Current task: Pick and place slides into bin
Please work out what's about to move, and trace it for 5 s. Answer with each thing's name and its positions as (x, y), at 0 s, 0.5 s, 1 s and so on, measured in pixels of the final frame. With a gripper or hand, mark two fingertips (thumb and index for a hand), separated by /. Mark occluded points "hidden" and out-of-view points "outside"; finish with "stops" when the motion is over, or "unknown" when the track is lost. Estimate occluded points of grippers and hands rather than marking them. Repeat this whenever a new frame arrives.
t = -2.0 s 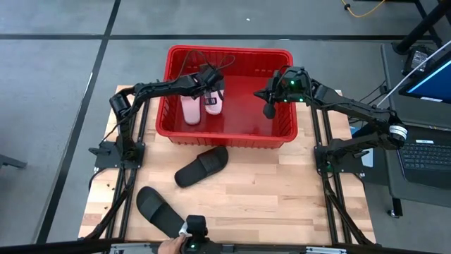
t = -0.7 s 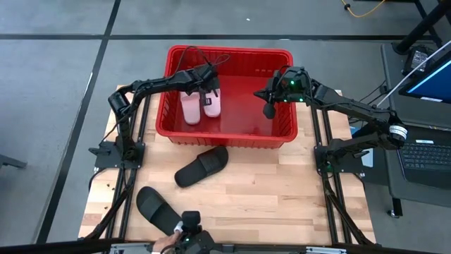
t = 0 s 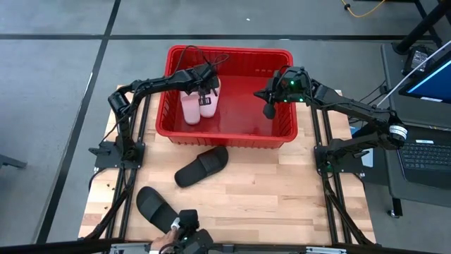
hand on the left: (176, 230)/(176, 222) (177, 243)/(174, 234) outside outside outside outside outside outside outside outside outside
robot's left gripper: (207, 83)/(207, 87) (208, 78)/(209, 83) (209, 78)/(210, 82) (205, 115)/(205, 115) (194, 151)/(194, 151) (184, 184)/(184, 184) (180, 211)/(180, 211) (175, 226)/(175, 226) (175, 226)/(176, 229) (172, 220)/(175, 229) (161, 215)/(166, 222)
robot's right gripper: (254, 94)/(254, 94) (253, 94)/(254, 94) (253, 94)/(253, 94) (249, 101)/(249, 101) (241, 118)/(241, 117) (244, 135)/(244, 135) (246, 143)/(246, 142) (250, 148)/(250, 148) (251, 156)/(251, 156) stops

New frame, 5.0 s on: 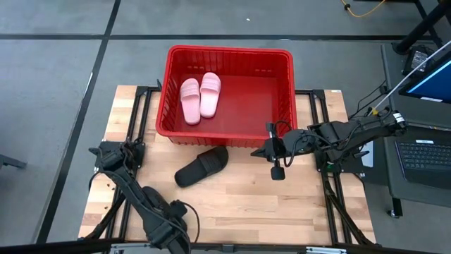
black slide: (161, 212) (161, 212) (161, 212) (161, 212) (162, 212) (163, 212) (169, 213) (183, 212) (197, 211) (217, 196) (224, 159)
robot's left gripper: (161, 215)/(166, 222) (156, 207)/(161, 213) (150, 207)/(156, 213) (147, 216)/(153, 222) (150, 215)/(156, 220) (148, 214)/(153, 218) (151, 217)/(151, 218) (155, 217)/(155, 217) (178, 207)/(178, 207) (206, 185)/(206, 185) (215, 149)/(215, 150)
robot's right gripper: (251, 156)/(251, 156) (251, 156)/(251, 156) (251, 155)/(251, 154) (250, 149)/(250, 149) (249, 148)/(249, 148) (249, 148)/(249, 148) (249, 148)/(249, 148) (247, 147)/(247, 147) (246, 147)/(246, 146) (245, 147)/(245, 145) (254, 140)/(254, 140)

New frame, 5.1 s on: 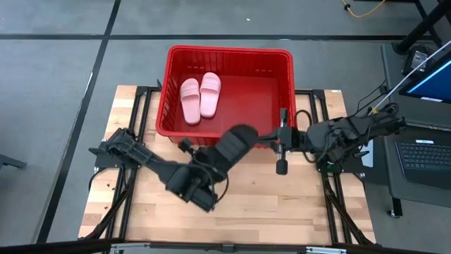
black slide: (225, 154) (225, 127) (227, 117) (229, 111) (230, 106) (229, 105) (228, 106) (228, 107) (229, 107) stops
robot's left gripper: (215, 144)/(216, 144) (215, 119)/(215, 119) (214, 110)/(214, 110) (217, 103)/(217, 103) (216, 101)/(216, 101) (216, 101)/(216, 101) (213, 100)/(213, 100) (213, 99)/(213, 100) (214, 104)/(214, 104) (215, 107)/(215, 107) (215, 108)/(216, 108)
robot's right gripper: (254, 141)/(254, 141) (241, 150)/(242, 145) (239, 148)/(241, 136) (239, 136)/(242, 124) (232, 127)/(237, 116) (234, 130)/(238, 119) (235, 127)/(240, 116) (227, 125)/(232, 115) (228, 113)/(234, 103) (233, 109)/(238, 101) (234, 112)/(237, 106)

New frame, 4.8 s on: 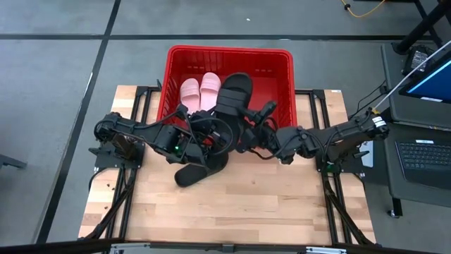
black slide: (232, 109) (231, 110) (230, 114) (233, 108) (235, 96) (238, 84) (239, 86) (240, 88) (240, 89) (238, 90) (236, 90)
hand on the right: outside outside outside outside outside outside outside outside (277, 249)/(281, 243) (273, 245)/(277, 238) (269, 241)/(273, 234)
robot's left gripper: (215, 108)/(216, 108) (216, 109)/(216, 109) (215, 109)/(216, 110) (213, 116)/(217, 121) (195, 126)/(198, 132) (187, 115)/(190, 121) (188, 106)/(191, 112) (189, 101)/(192, 105) (195, 108)/(197, 111) (209, 108)/(210, 109) (215, 106)/(215, 107)
robot's right gripper: (234, 112)/(237, 106) (235, 111)/(237, 107) (236, 109)/(237, 108) (238, 103)/(239, 103) (237, 87)/(238, 86) (244, 68)/(244, 67) (242, 61)/(243, 60) (241, 72)/(241, 71) (245, 77)/(245, 76) (246, 76)/(246, 75) (240, 81)/(240, 80)

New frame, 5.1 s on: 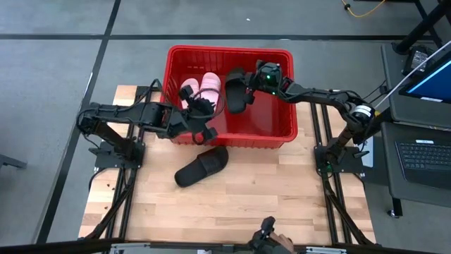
hand on the right: (268, 240)/(272, 234) (265, 233)/(269, 226) (262, 230)/(266, 224) (258, 228)/(262, 221) (255, 227)/(258, 220) (253, 227)/(257, 221) (253, 227)/(256, 220) (253, 225)/(256, 219) stops
robot's left gripper: (214, 104)/(215, 104) (215, 103)/(215, 104) (201, 97)/(201, 97) (201, 97)/(202, 97) (201, 97)/(202, 98) (201, 97)/(202, 97) (203, 99)/(203, 100) (203, 99)/(203, 100) (203, 100)/(204, 100) stops
robot's right gripper: (239, 78)/(239, 78) (237, 76)/(238, 76) (238, 75)/(238, 74) (233, 76)/(233, 75) (232, 78)/(232, 77) (230, 81)/(230, 80) (230, 80)/(230, 79) (229, 78)/(230, 78) (230, 79)/(230, 78) stops

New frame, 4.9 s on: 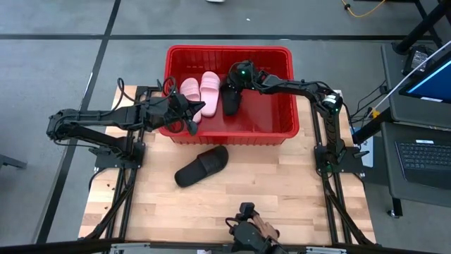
hand on the right: (252, 222)/(255, 216) (252, 224)/(257, 217) (252, 224)/(259, 214) (253, 228)/(259, 219) (253, 232)/(259, 224) outside outside outside outside outside outside
robot's left gripper: (205, 103)/(205, 103) (205, 102)/(205, 103) (205, 103)/(205, 103) (205, 105)/(206, 106) (205, 105)/(206, 106) (205, 104)/(206, 105) (208, 116)/(208, 117) (186, 145)/(186, 145) (182, 159)/(181, 160) (185, 155)/(185, 160) (189, 156)/(189, 162)
robot's right gripper: (229, 82)/(230, 78) (231, 85)/(232, 81) (230, 86)/(233, 78) (230, 92)/(233, 84) (229, 88)/(232, 79) (231, 84)/(235, 73) (231, 98)/(231, 98) (221, 126)/(221, 126) (223, 161)/(223, 161) (220, 165)/(220, 165) (217, 156)/(217, 155)

